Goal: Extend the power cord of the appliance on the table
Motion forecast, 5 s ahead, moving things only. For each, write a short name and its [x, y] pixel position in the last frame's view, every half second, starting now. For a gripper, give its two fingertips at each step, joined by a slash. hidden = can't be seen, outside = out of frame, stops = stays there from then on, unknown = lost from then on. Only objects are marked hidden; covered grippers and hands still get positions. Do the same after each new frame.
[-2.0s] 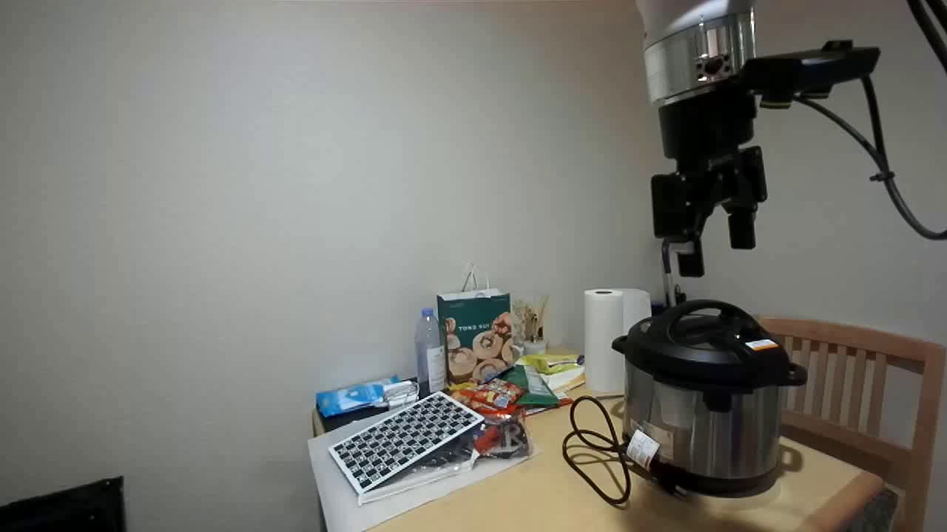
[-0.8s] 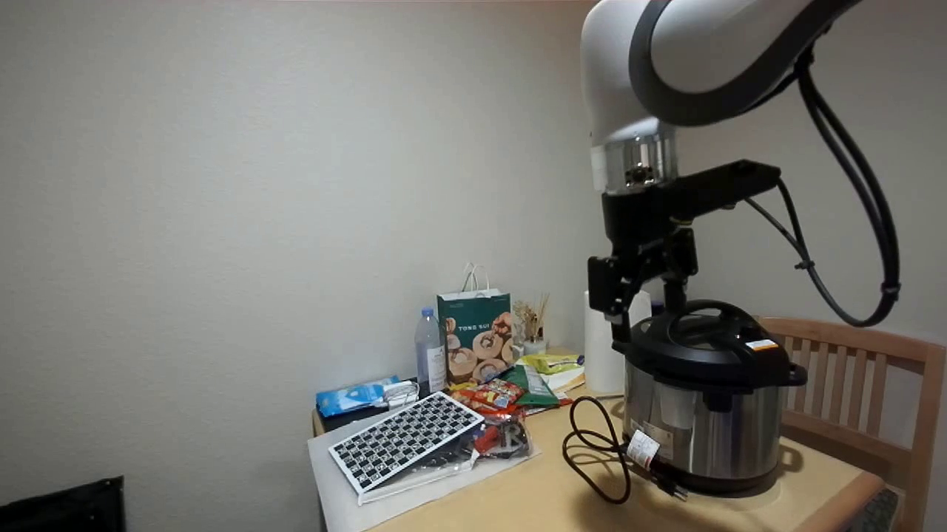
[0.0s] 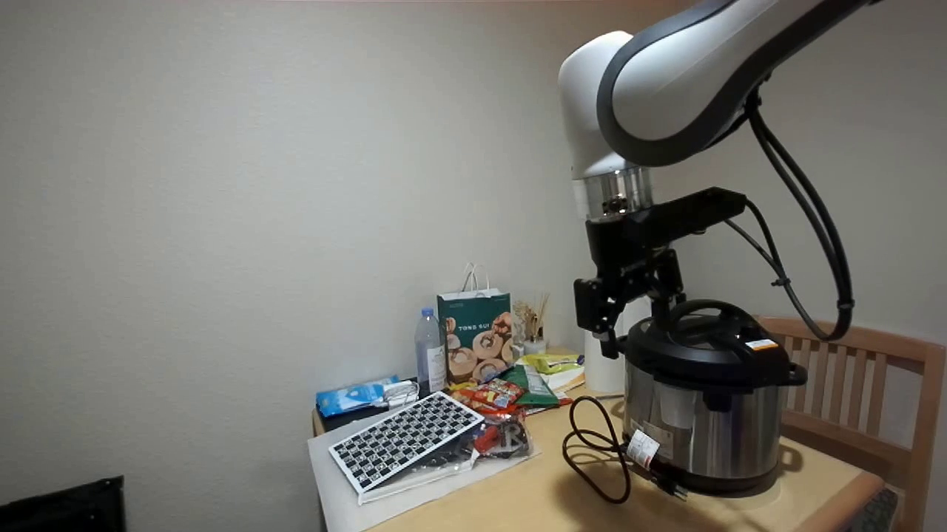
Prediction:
gripper: [663, 330]/[614, 356] [643, 305]/[600, 330] [642, 317]/[599, 343] [617, 384]/[574, 411] [608, 388]/[565, 414] [614, 351]/[583, 381] [609, 345]/[581, 375] [595, 364]/[573, 396] [591, 365]/[570, 397] [612, 342]/[597, 374] [611, 349]/[596, 381]

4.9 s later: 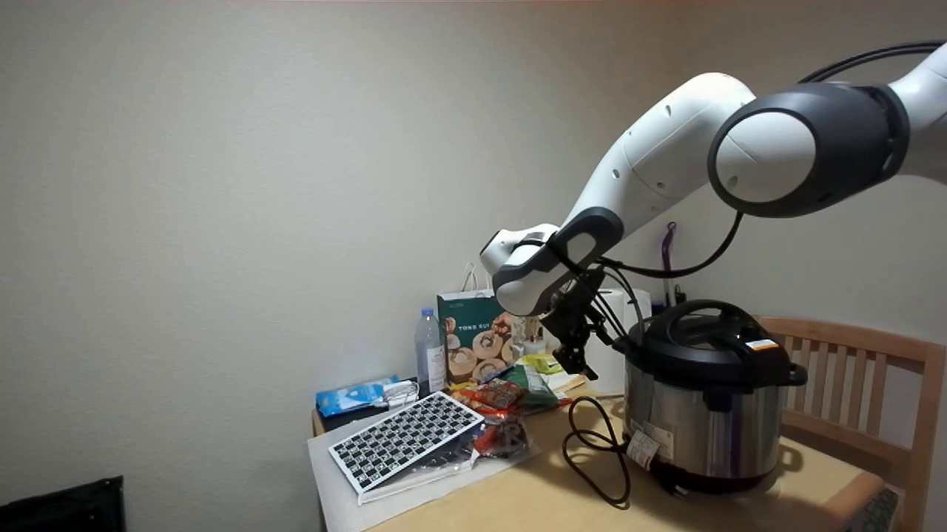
black power cord: [607, 451] [607, 451] [605, 455] [603, 457] [599, 459] [596, 460] [588, 462] [580, 465] [562, 471] stops
gripper: [611, 345]/[596, 377] [614, 360]/[600, 393] [601, 380]/[589, 415] [589, 387]/[578, 423] [599, 395]/[591, 429] [596, 399]/[589, 433] [608, 412]/[603, 446] [614, 421]/[609, 456] [583, 436]/[580, 473] [565, 454]/[566, 481] [562, 427]/[560, 463]

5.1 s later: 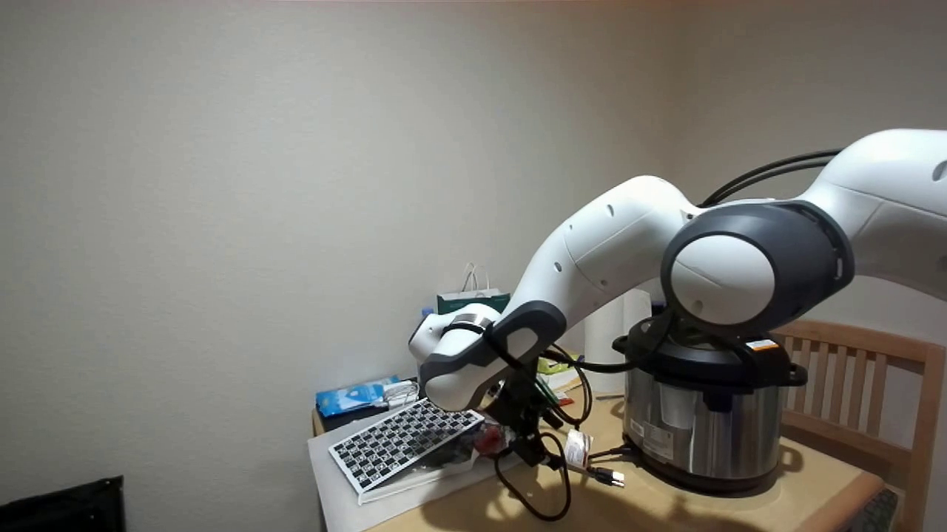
gripper: [560, 427]/[559, 464] [557, 460]/[551, 500] [556, 467]/[549, 508] [530, 462]/[534, 500] [519, 477]/[508, 521] [511, 482]/[493, 525] [508, 479]/[485, 521] [525, 459]/[498, 489] [525, 470]/[500, 500] [516, 486]/[502, 503] [509, 492]/[505, 498]

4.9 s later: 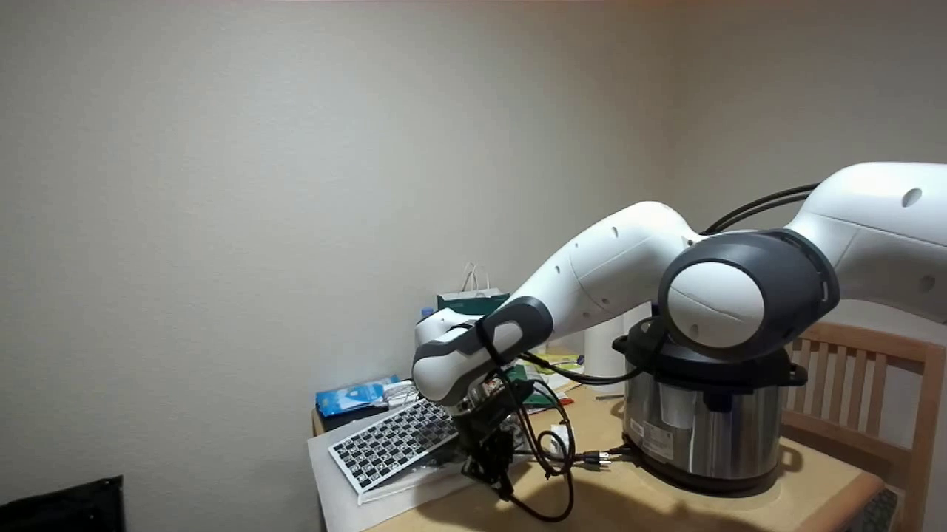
black power cord: [555, 470] [531, 481] [528, 488] stops
gripper: [510, 491]/[506, 497] [463, 526]/outside outside outside [430, 500]/outside [426, 500]/outside [437, 502]/outside [448, 485]/[401, 508] [488, 510]/[440, 526] [481, 516]/[433, 530] outside

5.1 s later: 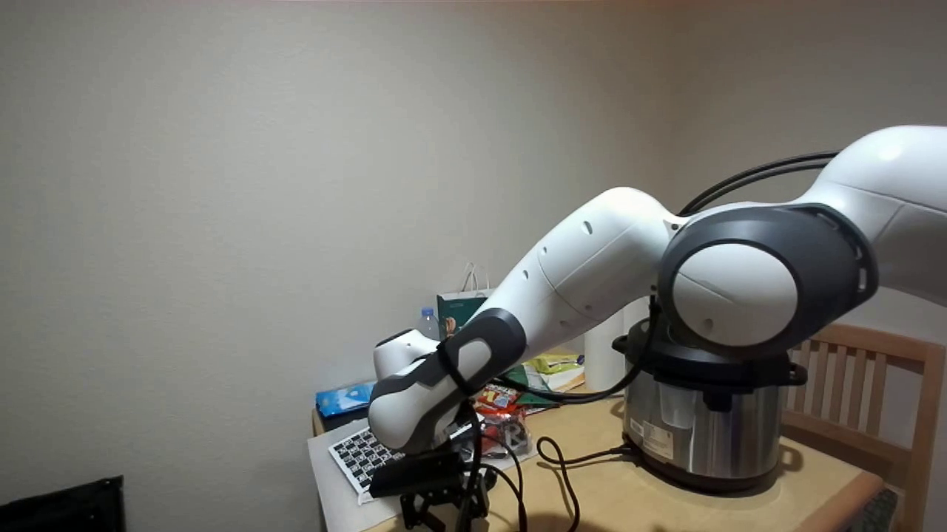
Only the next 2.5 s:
black power cord: [533, 494] [531, 496] [527, 505] [536, 513] [534, 517] [531, 520]

